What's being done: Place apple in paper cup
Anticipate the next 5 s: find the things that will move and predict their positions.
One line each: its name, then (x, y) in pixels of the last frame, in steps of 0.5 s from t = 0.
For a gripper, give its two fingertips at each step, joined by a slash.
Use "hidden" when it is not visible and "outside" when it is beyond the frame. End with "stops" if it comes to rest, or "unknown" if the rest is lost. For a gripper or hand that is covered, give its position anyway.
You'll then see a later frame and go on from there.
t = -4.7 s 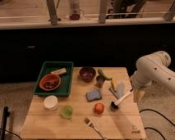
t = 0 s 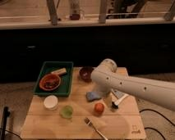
robot's right gripper: (108, 107)/(94, 92) (105, 107)/(90, 93) (103, 108)/(88, 95) (105, 111)/(90, 98) (105, 114)/(91, 100) (105, 116)/(91, 102) (106, 117)/(92, 102) (106, 117)/(92, 103) (106, 117)/(91, 103) (105, 117)/(91, 103) (102, 115)/(94, 107)

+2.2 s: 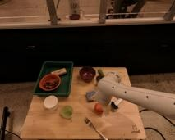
red apple: (99, 108) (99, 108) (99, 108) (99, 108) (99, 108) (99, 108) (99, 109) (96, 107) (93, 106) (90, 104) (87, 103)
robot's right gripper: (105, 115)/(91, 101) (105, 116)/(91, 102) (106, 117)/(92, 103) (106, 117)/(91, 103) (105, 117)/(91, 103) (105, 117)/(92, 104) (100, 113)/(95, 108) (97, 108)/(96, 107) (94, 105)/(93, 104) (93, 102)/(91, 101) (89, 101)/(83, 97)

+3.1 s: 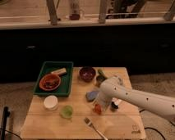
red apple: (99, 109) (96, 107) (92, 106) (89, 104) (86, 103) (83, 101) (80, 100) (76, 98) (73, 97) (70, 95) (67, 94)
robot's right gripper: (99, 112)/(96, 109) (96, 108)/(95, 107) (94, 104)/(93, 103) (92, 103)/(88, 100) (88, 101)/(82, 97) (81, 98)/(80, 97) (77, 96)/(75, 95) (72, 95)/(71, 94) (67, 94)/(65, 93) (65, 94)/(64, 93) (63, 95)/(61, 94)

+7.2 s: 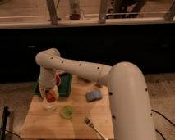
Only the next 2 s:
red apple: (50, 96) (49, 98) (48, 98) (47, 98) (45, 98)
robot's right gripper: (46, 100)/(44, 100) (44, 101)/(42, 101) (43, 102)/(41, 102) (45, 102)/(38, 102) (52, 102)/(32, 101)

